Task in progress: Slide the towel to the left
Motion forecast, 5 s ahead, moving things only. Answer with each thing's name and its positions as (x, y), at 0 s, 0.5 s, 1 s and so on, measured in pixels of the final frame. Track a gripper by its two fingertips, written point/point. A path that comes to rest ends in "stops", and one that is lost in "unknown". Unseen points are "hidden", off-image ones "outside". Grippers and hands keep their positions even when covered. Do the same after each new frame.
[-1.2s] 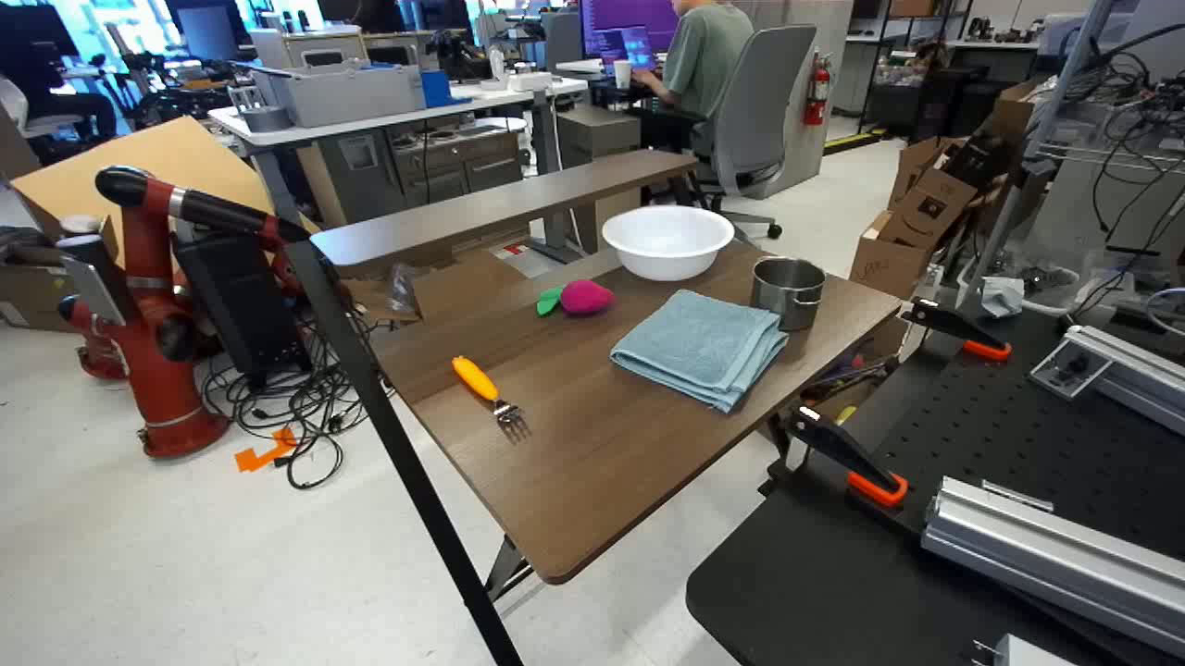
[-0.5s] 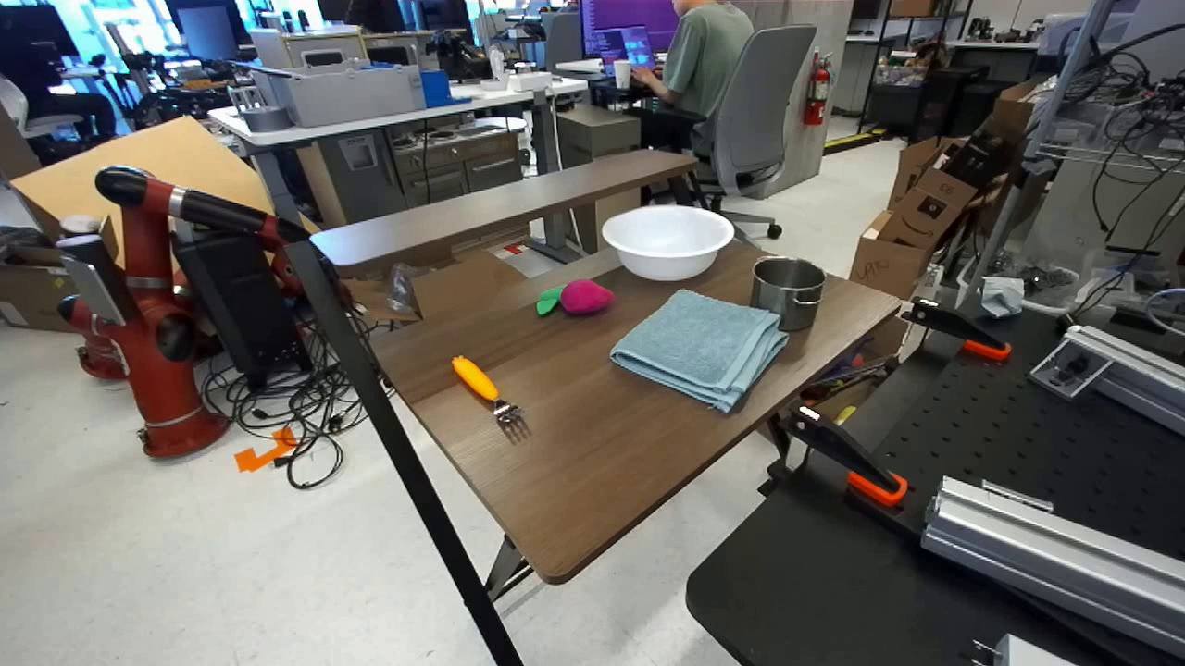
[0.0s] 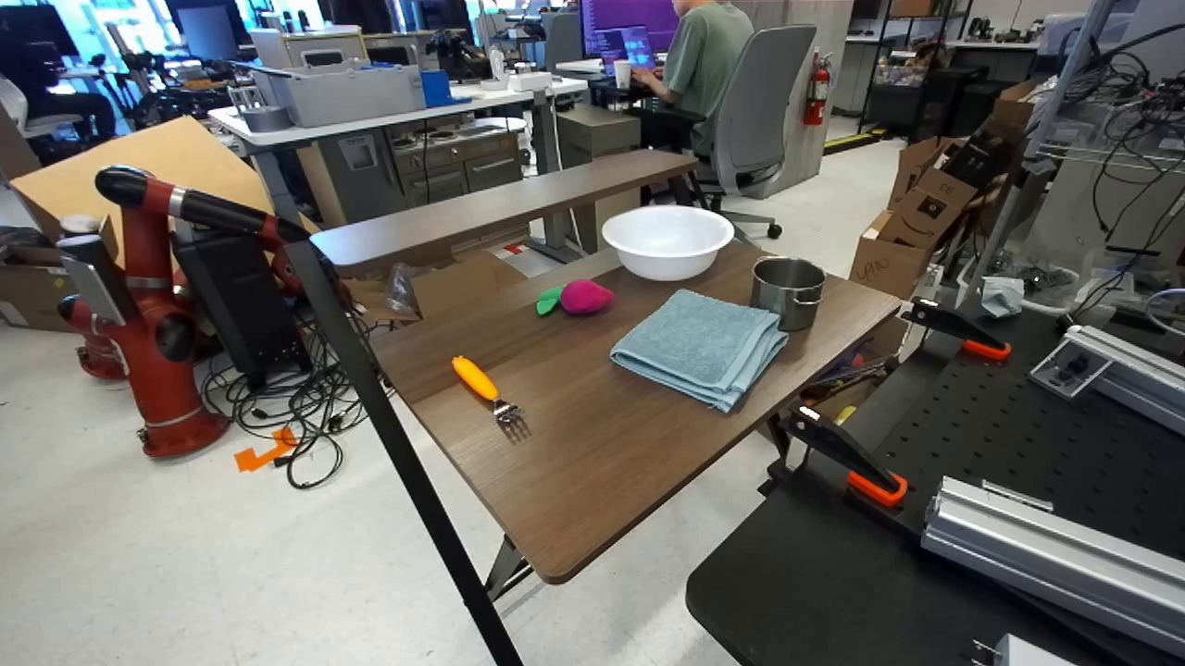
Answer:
folded light blue towel: (700, 348) (700, 348) (700, 348) (700, 348) (700, 348) (700, 348) (700, 348) (699, 349) (692, 356) (666, 376) (620, 412)
gripper: outside (783, 108)/(712, 121) (731, 180)/(666, 194) (728, 238)/(669, 254) (723, 244)/(665, 260) (720, 263)/(660, 281) (722, 300)/(665, 324) (727, 315)/(672, 339) (712, 335)/(660, 363) (683, 361)/(635, 399) (636, 387)/(588, 435)

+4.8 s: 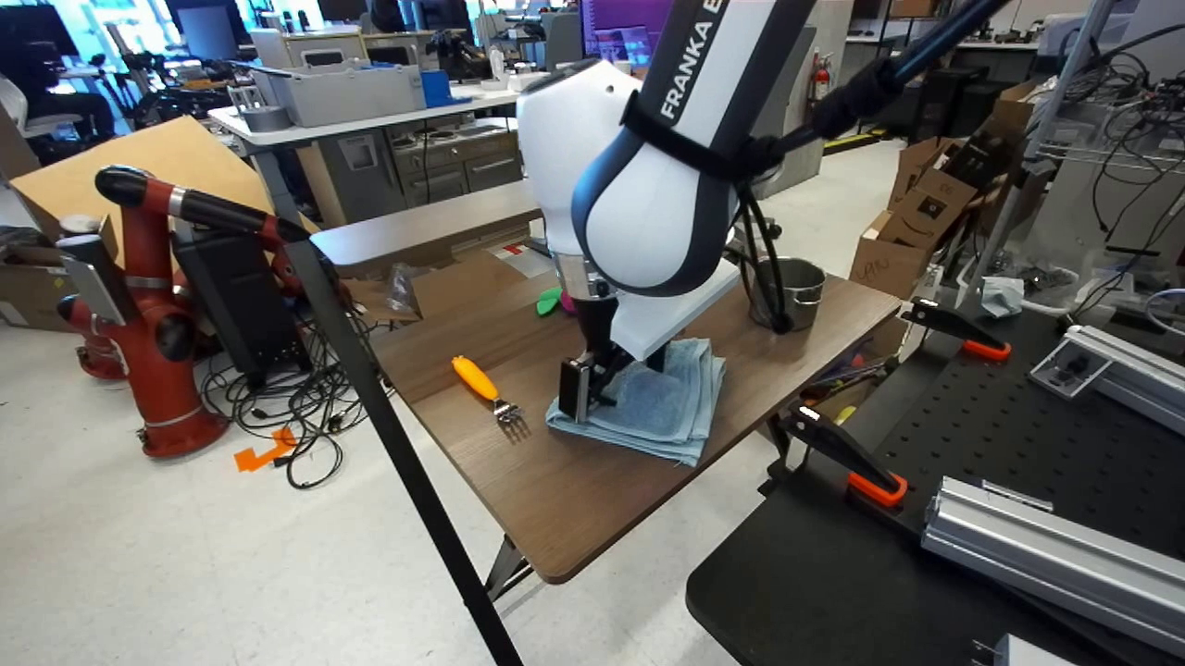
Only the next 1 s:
folded light blue towel: (641, 396) (591, 433) (572, 440)
gripper: (658, 376)/(610, 421) (606, 408)/(557, 464) (590, 408)/(539, 465)

